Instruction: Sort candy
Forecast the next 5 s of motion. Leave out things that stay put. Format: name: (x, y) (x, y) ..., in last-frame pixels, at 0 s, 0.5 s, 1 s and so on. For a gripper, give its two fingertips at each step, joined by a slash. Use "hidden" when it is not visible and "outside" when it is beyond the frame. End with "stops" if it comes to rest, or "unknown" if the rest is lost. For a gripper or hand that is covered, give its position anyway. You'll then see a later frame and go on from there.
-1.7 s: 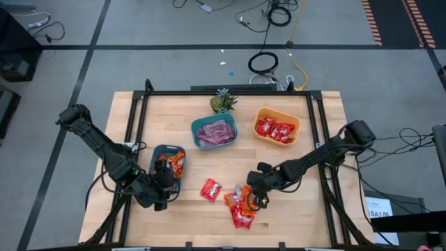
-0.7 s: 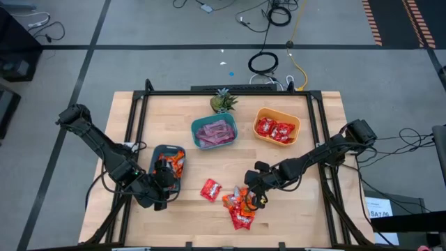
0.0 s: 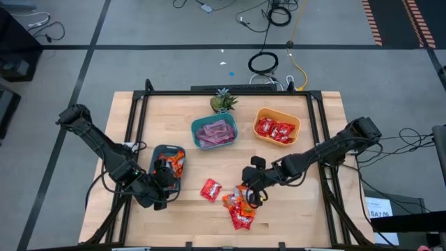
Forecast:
orange wrapped candy: (243, 190) (238, 183) (232, 176) (229, 173) hidden hidden (229, 172) (231, 167) (217, 163) (199, 159) (184, 156)
robot's right gripper: (242, 185)/(242, 185) (235, 176)/(235, 176) (236, 176)/(236, 174) (233, 178)/(233, 166) (231, 179)/(228, 167) (232, 178)/(229, 169) (231, 173)/(231, 172) (232, 168)/(232, 166) (233, 162)/(233, 160) (217, 159)/(218, 157) (180, 157)/(180, 155)

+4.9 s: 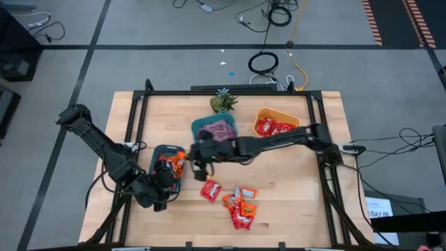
orange wrapped candy: (185, 155) (180, 157) (175, 158) (171, 159) stops
robot's left gripper: (178, 183)/(178, 193) (178, 188)/(177, 198) (177, 188)/(177, 199) (179, 190)/(179, 201) (181, 188)/(180, 199) (183, 187)/(184, 198) (194, 182)/(194, 193) (211, 183)/(211, 193) (214, 185)/(215, 194) (214, 190)/(214, 193) (218, 186)/(218, 187)
robot's right gripper: (187, 157)/(188, 155) (166, 157)/(167, 154) (168, 159)/(169, 151) (189, 163)/(190, 156) (201, 172)/(202, 164) (210, 178)/(211, 169) (250, 185)/(252, 178) (274, 193)/(276, 186) (286, 196)/(288, 188) (289, 200)/(292, 192) (289, 200)/(292, 193)

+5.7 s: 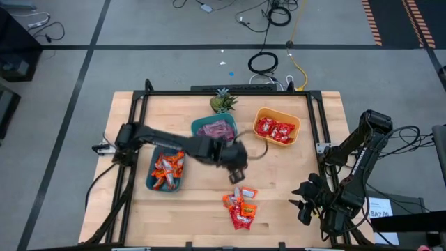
robot's left gripper: (237, 161)/(238, 162) (257, 123)/(258, 124) (271, 116)/(272, 117) (278, 119)/(278, 120) (274, 116)/(277, 118) (275, 116)/(279, 119) (274, 122)/(278, 126) (252, 143)/(254, 151) (226, 161)/(227, 170) (203, 165)/(205, 172) (203, 165)/(205, 172)
robot's right gripper: (289, 200)/(292, 193) (289, 199)/(292, 192) (288, 196)/(291, 189) (288, 198)/(291, 191) (287, 201)/(290, 195) (289, 203)/(291, 196) (289, 202)/(292, 196) (289, 200)/(291, 193) (285, 196)/(288, 190) (278, 194)/(281, 187) (276, 186)/(281, 178)

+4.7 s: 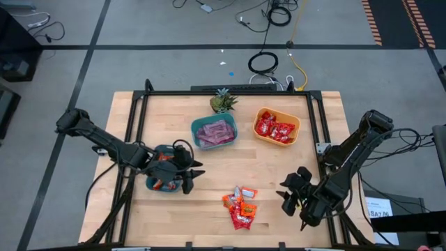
orange and white candy bar: (248, 192) (248, 192) (248, 192) (248, 192) (248, 192) (248, 192) (248, 192) (249, 191) (249, 182) (237, 170) (201, 162)
robot's left gripper: (203, 165)/(205, 172) (203, 165)/(205, 172) (205, 167)/(206, 175) (208, 167)/(209, 174) (230, 164)/(231, 172) (250, 178)/(249, 186) (250, 188)/(250, 196) (248, 189)/(248, 197) (247, 187)/(247, 190) (245, 169)/(245, 171) (196, 159)/(197, 162)

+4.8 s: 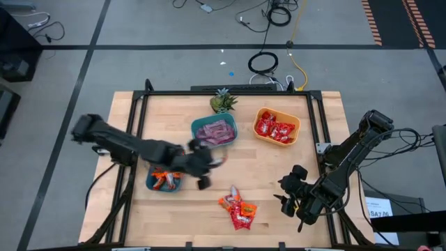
orange and white candy bar: (218, 160) (176, 164) (169, 165) (172, 166) (172, 167) hidden (174, 167) stops
silver and orange candy: (236, 193) (236, 193) (236, 193) (236, 193) (236, 193) (236, 193) (236, 193) (236, 192) (238, 190) (239, 187) (239, 185)
robot's left gripper: (218, 161)/(219, 164) (174, 156)/(176, 158) (167, 162)/(169, 164) (166, 161)/(170, 165) (175, 164)/(178, 168) (193, 175)/(195, 182) (223, 192)/(222, 199) (229, 207)/(226, 214) (228, 203)/(227, 208) (229, 202)/(229, 202) (229, 195)/(229, 195)

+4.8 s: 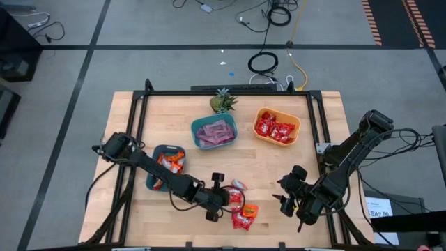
orange wrapped candy: hidden hidden hidden hidden (232, 206) hidden hidden hidden (180, 164) (170, 161) (171, 162)
robot's left gripper: (230, 197)/(230, 198) (228, 195)/(228, 196) (229, 189)/(228, 197) (233, 186)/(233, 197) (233, 195)/(231, 206) (231, 192)/(229, 202) (230, 194)/(229, 198) (212, 180)/(212, 184) (174, 163)/(176, 166) (169, 163)/(171, 165) (166, 162)/(173, 167)

